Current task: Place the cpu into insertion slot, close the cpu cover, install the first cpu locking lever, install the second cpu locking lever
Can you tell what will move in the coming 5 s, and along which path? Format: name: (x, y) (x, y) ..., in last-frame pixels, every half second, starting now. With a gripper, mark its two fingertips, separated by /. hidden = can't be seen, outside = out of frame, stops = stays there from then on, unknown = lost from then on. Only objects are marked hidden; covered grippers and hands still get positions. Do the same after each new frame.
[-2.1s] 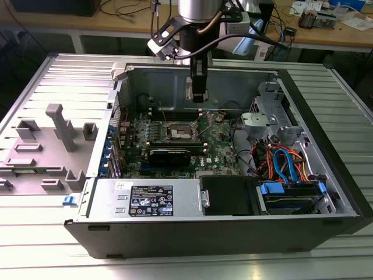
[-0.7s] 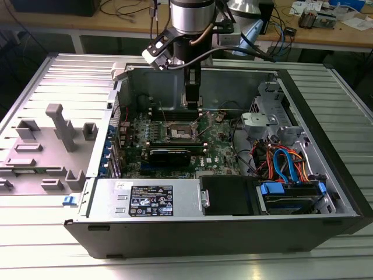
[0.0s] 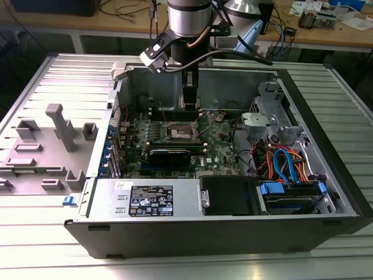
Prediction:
square silver CPU: (189, 102) (189, 103) (188, 103) (188, 103) (187, 104) (186, 106) (185, 110) (184, 112) (183, 114) (183, 117) (182, 119)
gripper: (190, 110)/(190, 98) (190, 110)/(190, 98) (188, 110)/(188, 98) (188, 110)/(188, 98) (187, 111)/(188, 99) (186, 113)/(187, 101) (186, 116)/(186, 104) (186, 119)/(185, 106) (184, 121)/(184, 109) (183, 124)/(182, 112) (182, 125)/(182, 113)

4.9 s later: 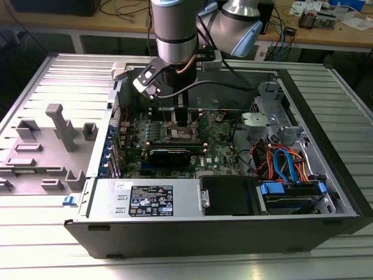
square silver CPU: (182, 118) (181, 121) (181, 123) (181, 124) (181, 125) (181, 125) (181, 125) stops
gripper: (182, 125)/(182, 113) (182, 127)/(181, 115) (181, 129)/(181, 116) (181, 130)/(181, 118) (181, 131)/(181, 119) (181, 132)/(181, 120) (181, 132)/(181, 120) (181, 132)/(181, 120) stops

